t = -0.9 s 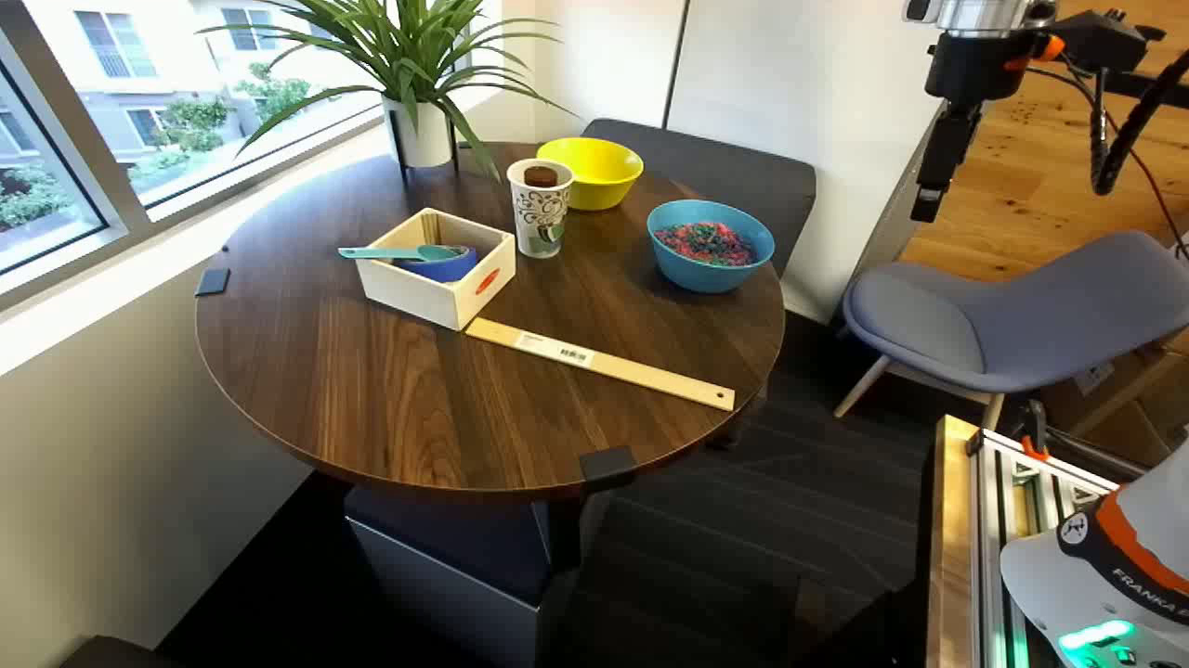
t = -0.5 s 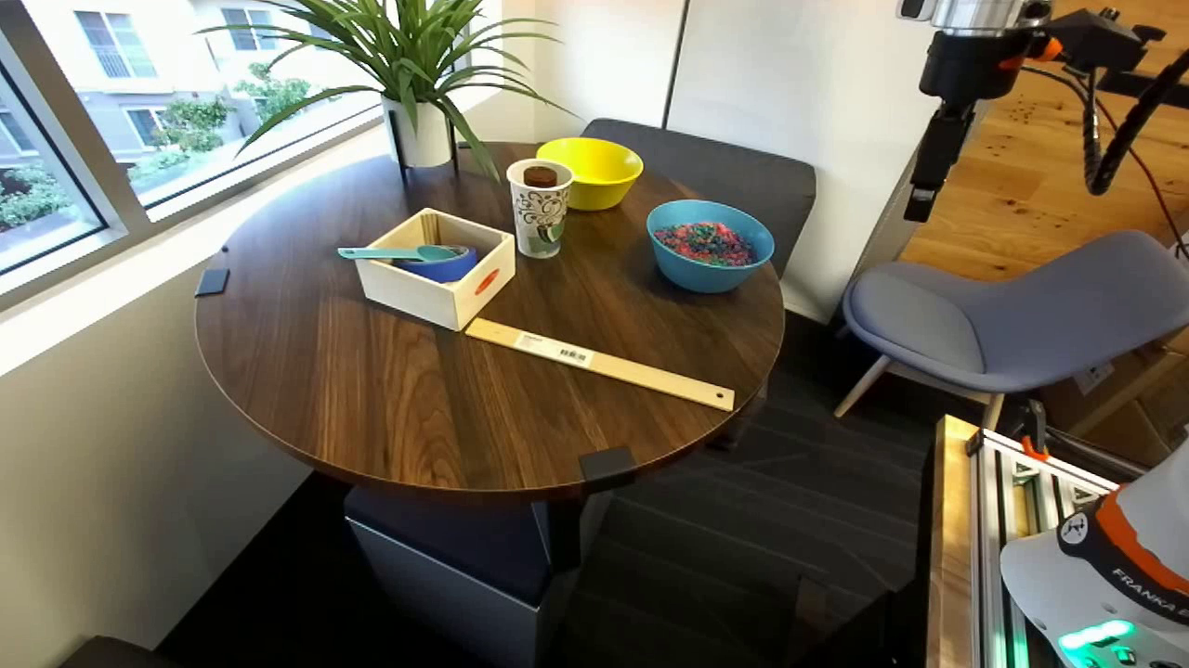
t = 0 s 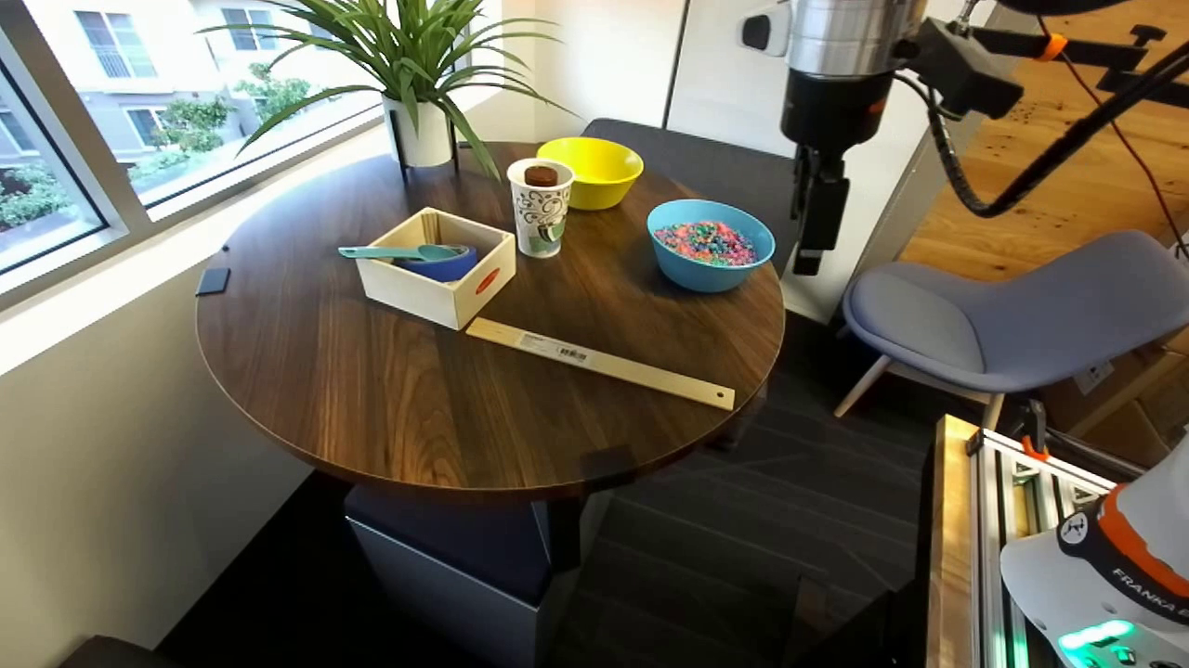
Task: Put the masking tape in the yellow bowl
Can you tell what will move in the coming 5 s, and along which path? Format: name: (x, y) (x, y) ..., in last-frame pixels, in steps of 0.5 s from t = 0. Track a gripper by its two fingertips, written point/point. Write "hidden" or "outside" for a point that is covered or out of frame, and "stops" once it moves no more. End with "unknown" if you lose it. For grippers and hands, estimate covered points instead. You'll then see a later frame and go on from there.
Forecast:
blue masking tape roll: (435, 265) (435, 265) (435, 265) (435, 265) (435, 265) (435, 265) (437, 266) (447, 267) (437, 256) (420, 208) (413, 86)
teal plastic spoon: (407, 252) (407, 252) (407, 252) (407, 252) (407, 252) (407, 252) (408, 255) (412, 249) (426, 249) (439, 276) (429, 282)
flat wooden paint stick: (600, 364) (600, 364) (600, 364) (600, 364) (600, 364) (600, 364) (600, 364) (608, 366) (646, 373) stops
gripper: (795, 217)/(800, 269) (647, 143)/(649, 187) (629, 141)/(628, 183) (537, 175)/(532, 222) (483, 192)/(476, 240) (463, 227)/(459, 270) (457, 254)/(457, 289) (458, 276)/(460, 290) (444, 279)/(446, 286) (431, 246)/(434, 254) (416, 85)/(418, 95)

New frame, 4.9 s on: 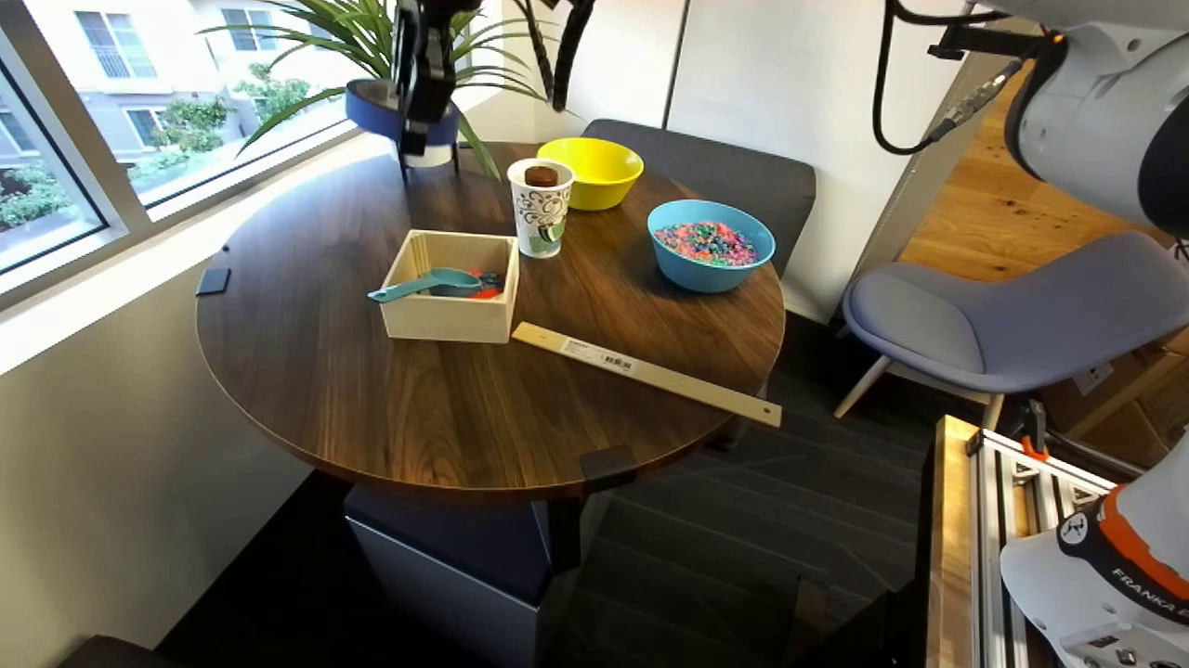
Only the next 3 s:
blue masking tape roll: (401, 113) (445, 12) (531, 2) (593, 8) (601, 49) (605, 123) (596, 156)
gripper: (410, 140)/(412, 148) (445, 26)/(445, 35) outside (588, 20)/(584, 23) (591, 49)/(587, 52) (601, 145)/(597, 148) (582, 166)/(579, 169)

